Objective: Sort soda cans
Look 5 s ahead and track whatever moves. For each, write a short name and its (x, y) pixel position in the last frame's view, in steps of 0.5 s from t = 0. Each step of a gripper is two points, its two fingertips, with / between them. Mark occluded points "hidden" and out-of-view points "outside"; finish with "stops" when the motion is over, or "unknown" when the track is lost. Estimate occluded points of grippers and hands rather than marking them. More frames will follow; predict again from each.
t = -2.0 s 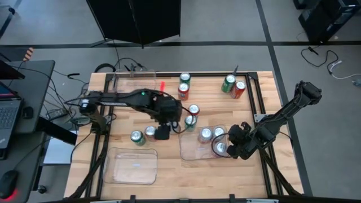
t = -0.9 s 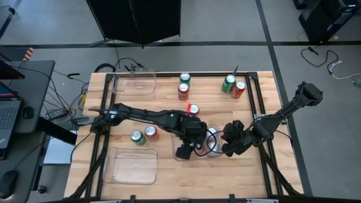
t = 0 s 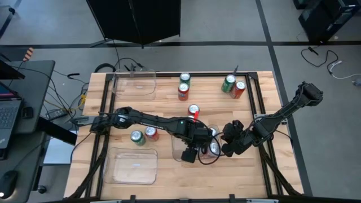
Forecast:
clear plastic container: (196, 143) (196, 143) (196, 143) (196, 143) (196, 143) (196, 143) (196, 143) (199, 143) (211, 144) (219, 143) (224, 143)
red soda can: (200, 150) (199, 150) (199, 150) (199, 149) (199, 149) (199, 149) (199, 149) (202, 150) (212, 150) hidden hidden
red soda can: hidden hidden hidden hidden hidden (197, 136) (197, 136) (200, 136) (210, 136) (218, 136) (224, 137)
red soda can: (210, 134) (210, 134) (210, 134) (210, 134) (210, 134) (210, 134) (210, 134) (213, 134) (223, 133) (232, 132) (237, 131)
red soda can: (213, 149) (213, 149) (213, 149) (213, 149) (213, 149) (213, 149) (213, 149) (215, 149) (225, 148) hidden hidden
robot's left gripper: (199, 141)/(197, 151) (202, 139)/(198, 153) (196, 135)/(193, 145) (191, 137)/(191, 138) (200, 147)/(200, 147) (183, 140)/(183, 140) (168, 143)/(168, 143) (174, 146)/(174, 146) (189, 149)/(189, 149) (205, 154)/(205, 154) (199, 159)/(199, 159)
robot's right gripper: (221, 138)/(221, 138) (221, 138)/(221, 138) (221, 138)/(221, 137) (223, 139)/(223, 139) (223, 139)/(224, 138) (223, 138)/(223, 137) (219, 139)/(219, 139) (218, 139)/(218, 139) (218, 140)/(218, 140) (214, 147)/(214, 147) (226, 163)/(226, 163)

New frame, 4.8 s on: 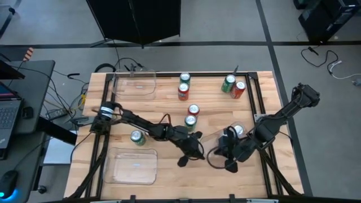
clear plastic container: (223, 143) (225, 144) (227, 144) (226, 141) (226, 138) (226, 140) (225, 143) (226, 145) (228, 147) (233, 153) (239, 158)
red soda can: hidden hidden (232, 148) (232, 144) (232, 139) (231, 142) (230, 146) (231, 146) (232, 148) (238, 153) (244, 159)
red soda can: (223, 136) (224, 137) (225, 137) (223, 134) (220, 131) (219, 134) (219, 138) (220, 139) (221, 140) (226, 145) (232, 151)
red soda can: (237, 131) (237, 131) (236, 129) (232, 125) (228, 121) (226, 124) (226, 128) (227, 128) (230, 129) (235, 135) (240, 140)
red soda can: hidden hidden (243, 140) (242, 135) (240, 130) (239, 133) (239, 137) (240, 137) (242, 139) (248, 145) (254, 150)
robot's left gripper: (204, 159)/(204, 159) (190, 160)/(190, 160) (179, 151)/(179, 151) (175, 147)/(175, 147) (173, 146)/(173, 146) (172, 146)/(172, 146) (172, 146)/(172, 146) (172, 146)/(172, 146) (171, 146)/(171, 146) (169, 145)/(169, 145) (168, 133)/(168, 133)
robot's right gripper: (216, 156)/(216, 155) (246, 165)/(246, 165) (253, 148)/(253, 148) (251, 133)/(251, 133) (227, 154)/(227, 154) (225, 166)/(225, 166) (211, 164)/(211, 164) (211, 124)/(211, 124) (223, 126)/(223, 126) (232, 139)/(232, 139) (220, 129)/(220, 129)

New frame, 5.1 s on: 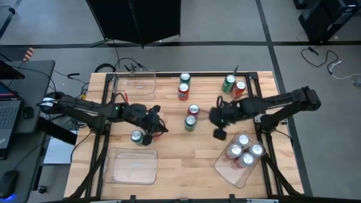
red soda can: (183, 92) (183, 92) (181, 93) (176, 94) stops
robot's left gripper: (168, 130)/(168, 130) (167, 103)/(167, 103) (163, 100)/(163, 100) (163, 98)/(163, 98) (170, 96)/(170, 97) (172, 86)/(176, 93) (170, 86)/(175, 94) (171, 87)/(176, 95) (172, 86)/(176, 94) (171, 82)/(173, 86) (163, 87)/(163, 88)
robot's right gripper: (211, 123)/(211, 123) (193, 95)/(194, 95) (190, 91)/(190, 91) (179, 96)/(179, 96) (195, 90)/(196, 88) (203, 98)/(205, 95) (202, 99)/(204, 95) (201, 100)/(203, 96) (201, 100)/(202, 96) (201, 100)/(202, 96) (198, 97)/(198, 97)

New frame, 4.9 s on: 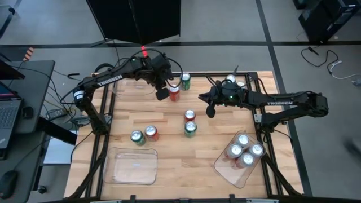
red soda can: (174, 93) (174, 93) (174, 93) (174, 93) (174, 93) (174, 94) (175, 94) (179, 93) stops
robot's left gripper: (165, 86)/(165, 86) (166, 86)/(167, 91) (171, 84)/(174, 93) (173, 84)/(176, 92) (173, 83)/(176, 91) (170, 85)/(173, 93) (172, 85)/(175, 93) (177, 85)/(180, 93) (176, 89)/(178, 94) (174, 89)/(174, 91) (174, 85)/(174, 85)

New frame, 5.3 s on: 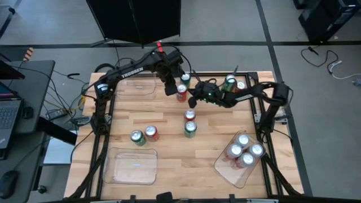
red soda can: (182, 93) (170, 95) (170, 95) (170, 95) (170, 95) (171, 96) stops
robot's left gripper: (173, 84)/(173, 86) (172, 83)/(174, 91) (169, 82)/(172, 91) (168, 83)/(172, 91) (169, 86)/(173, 94) (170, 88)/(174, 95) (170, 88)/(173, 95) (170, 88)/(173, 95) (169, 87)/(173, 95) (168, 88)/(172, 95) (170, 89)/(173, 98)
robot's right gripper: (188, 90)/(188, 90) (176, 96)/(176, 96) (184, 95)/(184, 94) (192, 94)/(192, 94) (192, 95)/(192, 94) (192, 95)/(192, 95) (191, 95)/(191, 95) (188, 100)/(188, 99) stops

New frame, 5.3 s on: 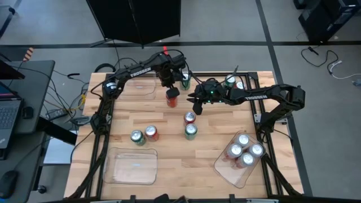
red soda can: (172, 99) (172, 99) (172, 99) (172, 98) hidden hidden hidden (130, 82) stops
robot's left gripper: (168, 87)/(173, 98) (170, 87)/(175, 98) (168, 89)/(173, 100) (167, 92)/(172, 103) (168, 91)/(171, 99) (164, 74)/(169, 82) (143, 62)/(151, 68) (126, 77)/(134, 82) (123, 77)/(131, 80) stops

